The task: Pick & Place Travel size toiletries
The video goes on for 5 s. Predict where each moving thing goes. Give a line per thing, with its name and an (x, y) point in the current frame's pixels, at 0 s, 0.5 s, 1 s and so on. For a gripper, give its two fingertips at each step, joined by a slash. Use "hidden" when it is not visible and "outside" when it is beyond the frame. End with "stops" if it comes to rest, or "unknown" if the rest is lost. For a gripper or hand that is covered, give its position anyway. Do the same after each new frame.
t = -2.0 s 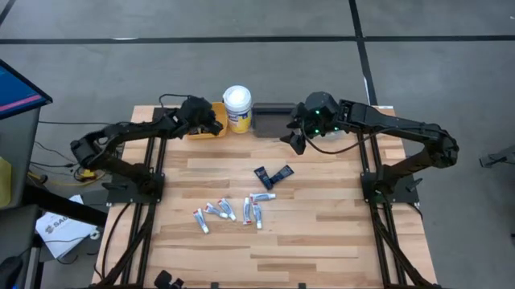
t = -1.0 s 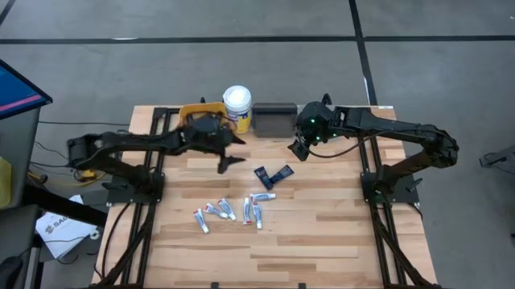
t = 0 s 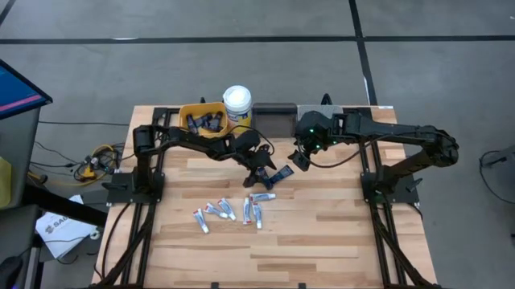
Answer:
dark navy toiletry tube: (263, 177) (263, 177) (263, 177) (263, 176) (256, 160) (222, 132) (201, 119) (200, 120) hidden hidden hidden
robot's left gripper: (276, 171)/(270, 184) (271, 171)/(265, 185) (267, 175)/(262, 187) (265, 176)/(263, 183) (263, 162)/(263, 168) (218, 123)/(221, 127) (195, 116)/(200, 118) (193, 118)/(205, 123) (222, 123)/(232, 132) (224, 123)/(233, 132) (219, 116)/(229, 126)
robot's right gripper: (289, 158)/(294, 145) (289, 158)/(295, 145) (290, 158)/(295, 145) (289, 158)/(295, 145) (289, 158)/(294, 145) (288, 156)/(293, 143) (287, 147)/(293, 135) (287, 145)/(294, 134) (283, 161)/(283, 148) (280, 183)/(276, 171) (277, 179)/(275, 172)

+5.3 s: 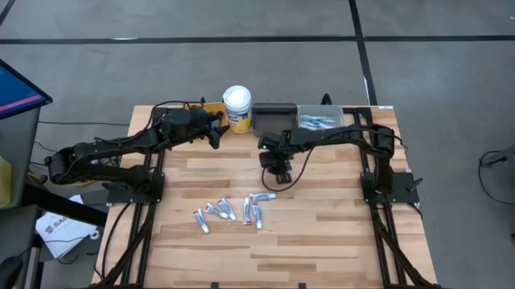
dark navy toiletry tube: (272, 162) (259, 159) (259, 159) (259, 159) (259, 159) (259, 158) (250, 153) (218, 135) (200, 125) (203, 127) (205, 128)
robot's left gripper: (219, 117)/(229, 126) (222, 118)/(230, 128) (244, 141)/(247, 154) (252, 151)/(252, 164) (250, 152)/(251, 164) (250, 155)/(250, 160) (247, 152)/(248, 157) (207, 132)/(211, 137) (187, 119)/(193, 122) (187, 121)/(199, 128) (190, 112)/(202, 118)
robot's right gripper: (272, 173)/(271, 168) (255, 128)/(254, 123) (269, 120)/(268, 114) (276, 130)/(275, 120) (275, 134)/(274, 125) (275, 133)/(274, 125) (275, 133)/(274, 126) (275, 132)/(274, 125) (275, 132)/(275, 125) (278, 135)/(278, 126) (277, 162)/(276, 152)

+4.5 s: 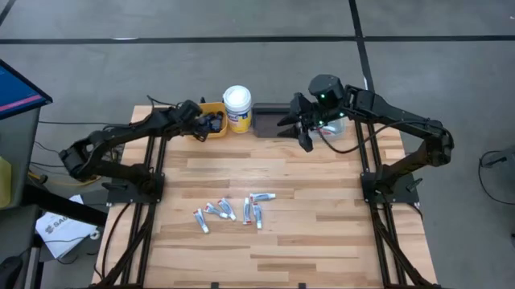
white and blue toothpaste tube: (262, 197) (262, 197) (262, 197) (262, 197) (262, 197) (263, 168) (265, 138) (271, 130) (278, 127) stops
robot's left gripper: (187, 121)/(199, 128) (190, 112)/(202, 118) (176, 110)/(182, 120) (177, 130)/(180, 140) (193, 148)/(195, 154) (198, 153)/(200, 156) stops
robot's right gripper: (278, 135)/(278, 126) (277, 162)/(276, 152) (269, 197)/(266, 186) (269, 207)/(267, 196) (271, 201)/(271, 194) (272, 199)/(272, 196) (271, 155)/(271, 152) (285, 120)/(286, 117) (283, 122)/(287, 112) (262, 156)/(271, 147) (263, 190)/(274, 182)

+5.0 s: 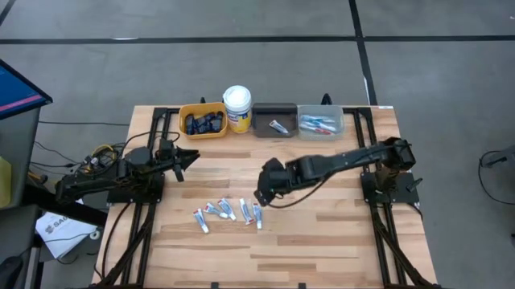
robot's right gripper: (263, 190)/(274, 182) (258, 215)/(269, 206) (256, 227)/(267, 218) (259, 228)/(267, 220) (264, 225)/(264, 225) (259, 227)/(262, 223) (251, 223)/(259, 214) (254, 218)/(261, 211) (254, 215)/(260, 208) (257, 215)/(262, 209) (260, 209)/(262, 207)

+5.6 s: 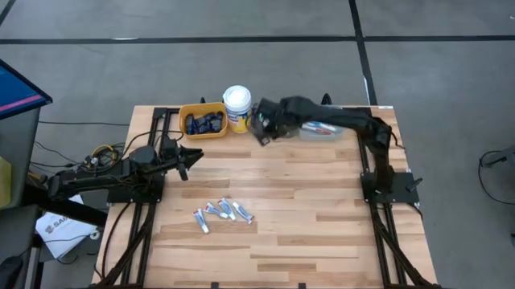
robot's right gripper: (272, 135)/(274, 133) (279, 119)/(282, 118) (274, 121)/(282, 115) (254, 164)/(260, 155) (235, 195)/(242, 185) (235, 205)/(241, 195) (235, 208)/(241, 198) (239, 205)/(244, 198) (244, 201)/(244, 200) (241, 191)/(243, 187) (253, 206)/(246, 194)

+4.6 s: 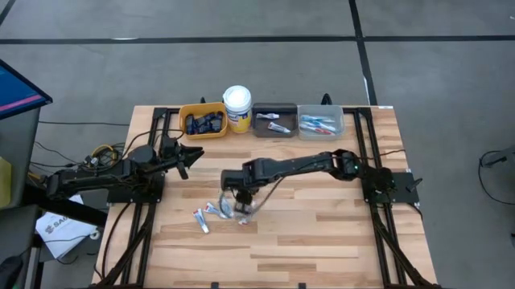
white and blue toothpaste tube: (247, 213) (247, 213) (247, 213) (247, 214) (245, 206) (251, 159) (268, 110) (272, 116) (275, 121) stops
robot's left gripper: (203, 148)/(204, 151) (203, 148)/(204, 151) (203, 148)/(204, 151) (203, 148)/(204, 151) (203, 147)/(204, 150) (203, 147)/(204, 150) (203, 147)/(204, 150) (202, 147)/(204, 150) (202, 146)/(204, 149) (202, 146)/(203, 149) (193, 135)/(192, 138)
robot's right gripper: (242, 196)/(244, 189) (252, 206)/(245, 195) (255, 208)/(248, 198) (257, 209)/(250, 200) (256, 206)/(255, 204) (256, 169)/(255, 166) (283, 112)/(284, 109) (286, 115)/(287, 113) (280, 120)/(285, 110) (270, 107)/(275, 94) (317, 120)/(318, 104)

